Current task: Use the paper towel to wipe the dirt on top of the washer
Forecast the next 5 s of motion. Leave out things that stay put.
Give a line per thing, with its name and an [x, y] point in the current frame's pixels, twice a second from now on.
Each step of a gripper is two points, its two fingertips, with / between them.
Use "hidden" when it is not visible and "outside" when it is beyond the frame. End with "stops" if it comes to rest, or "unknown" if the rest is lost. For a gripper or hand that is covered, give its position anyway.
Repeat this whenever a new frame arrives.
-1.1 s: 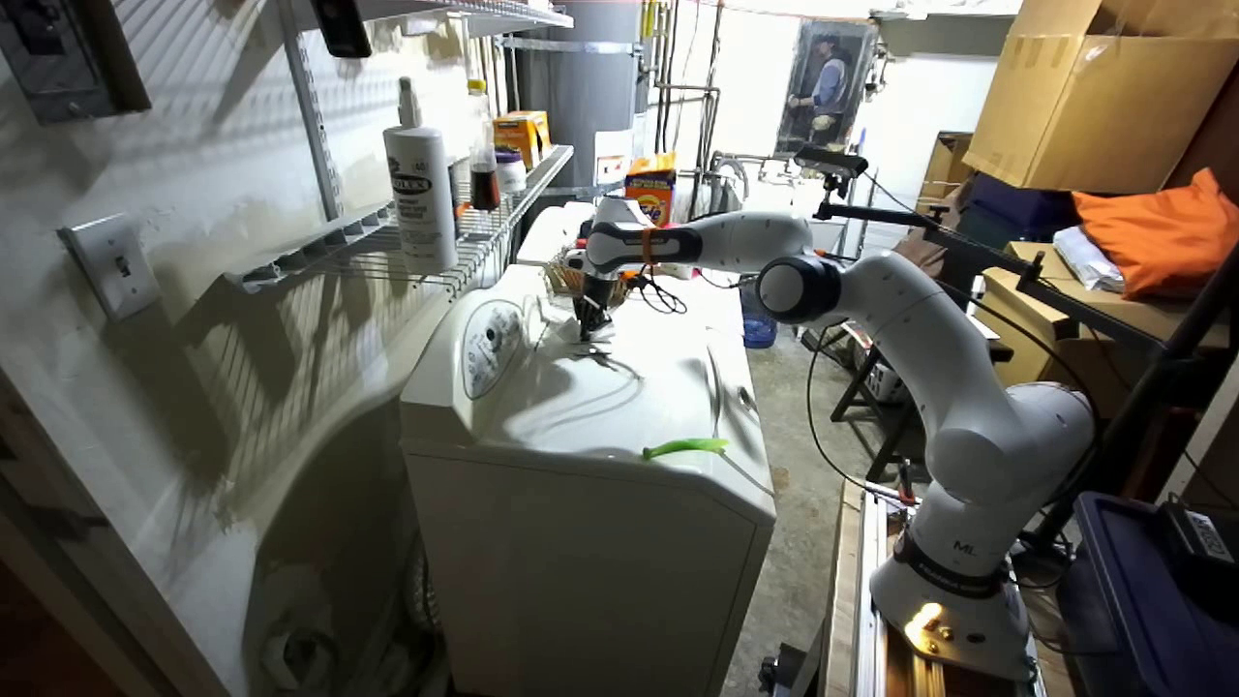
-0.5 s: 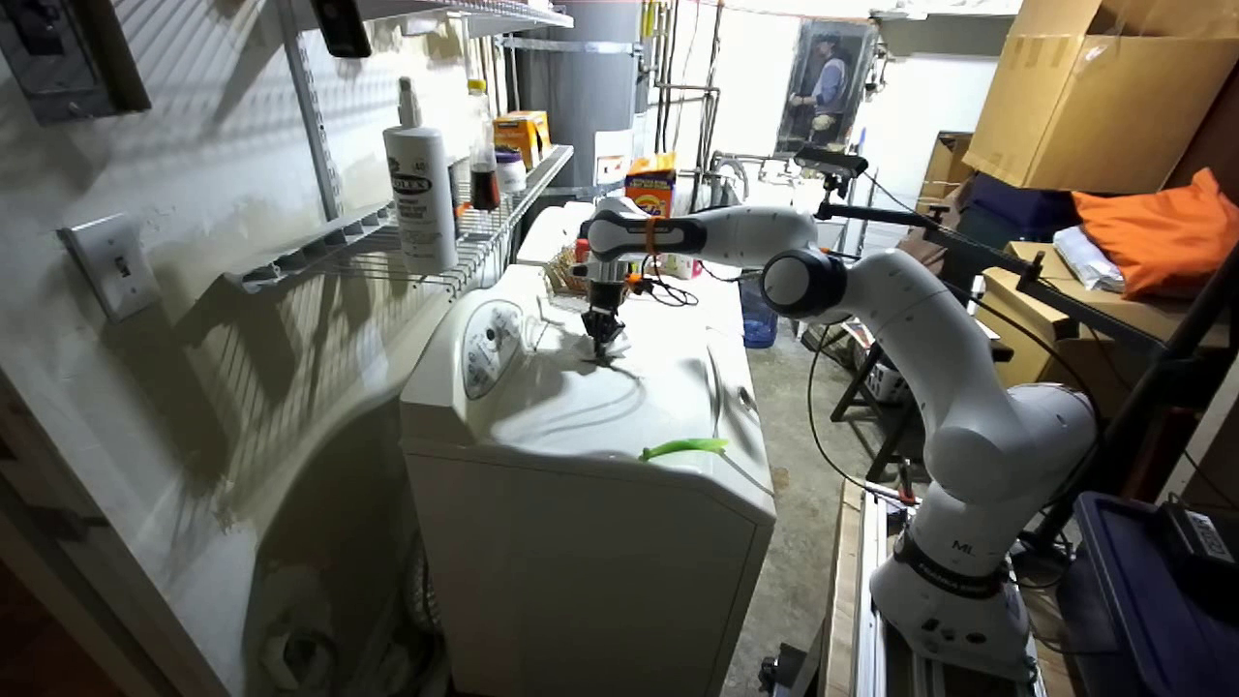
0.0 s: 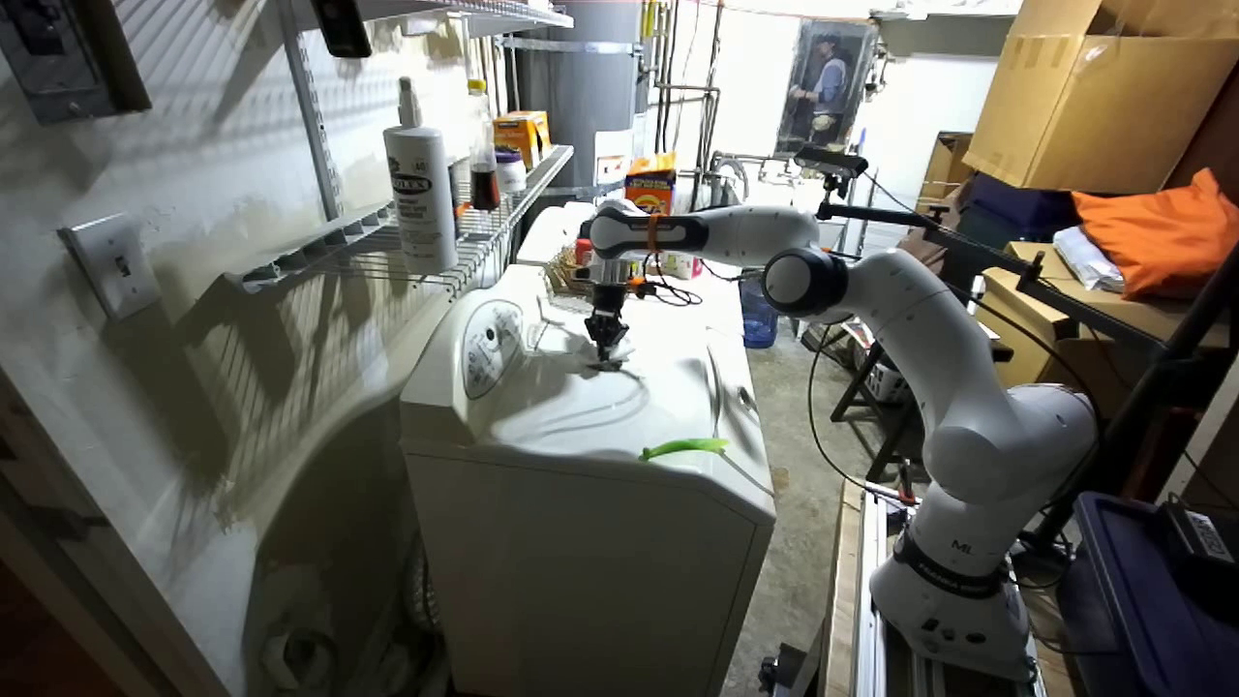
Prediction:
white paper towel: [614, 348] [595, 330] [598, 319] [614, 313] [621, 308] [622, 311] [622, 316] [621, 327] [624, 340] [622, 334] [620, 317]
gripper: [605, 362]/[606, 362] [581, 347]/[582, 347] [587, 332]/[588, 333] [609, 325]/[610, 326] [621, 316]/[621, 317] [617, 322]/[617, 323] [617, 326]/[617, 327] [607, 337]/[607, 338] [613, 352]/[613, 353] [608, 350]/[608, 351] [606, 324]/[607, 325]

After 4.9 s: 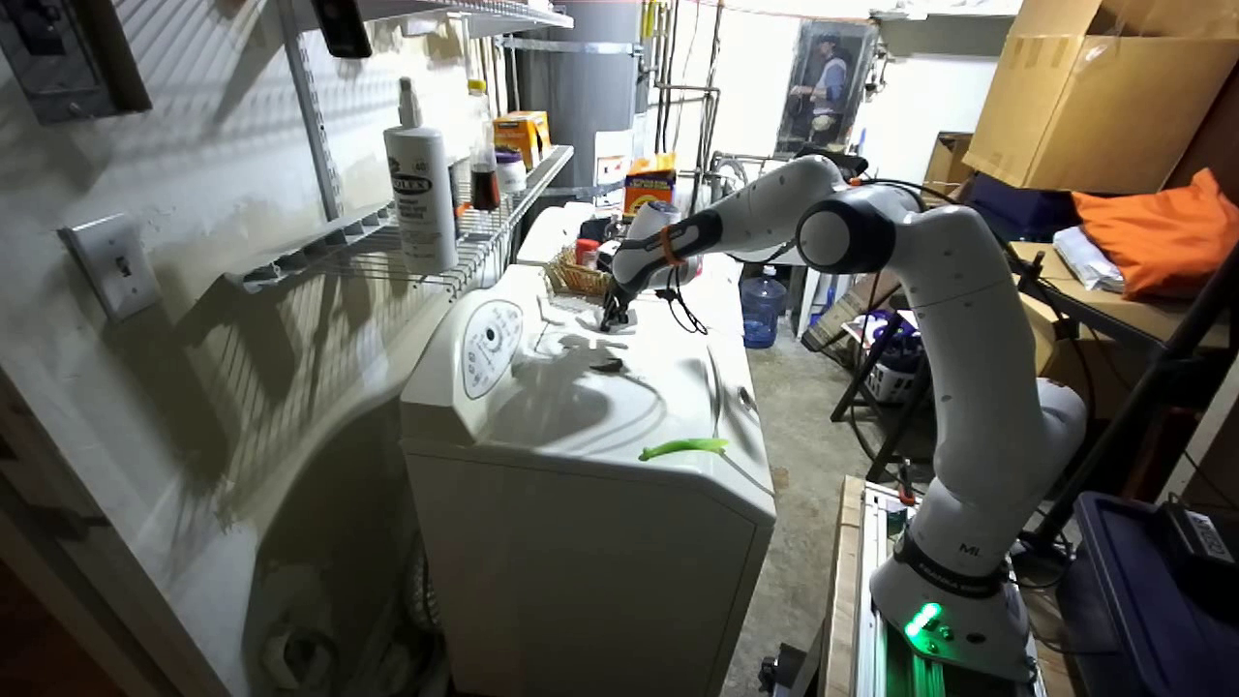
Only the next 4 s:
white paper towel: [618, 319] [638, 302] [652, 302] [647, 308] [646, 312] [643, 316] stops
gripper: [604, 329]/[605, 330] [633, 311]/[633, 312] [650, 307]/[650, 312] [648, 294]/[645, 311] [653, 289]/[646, 311] [652, 286]/[642, 306] [656, 294]/[645, 311] [657, 294]/[647, 310] [676, 289]/[665, 305]

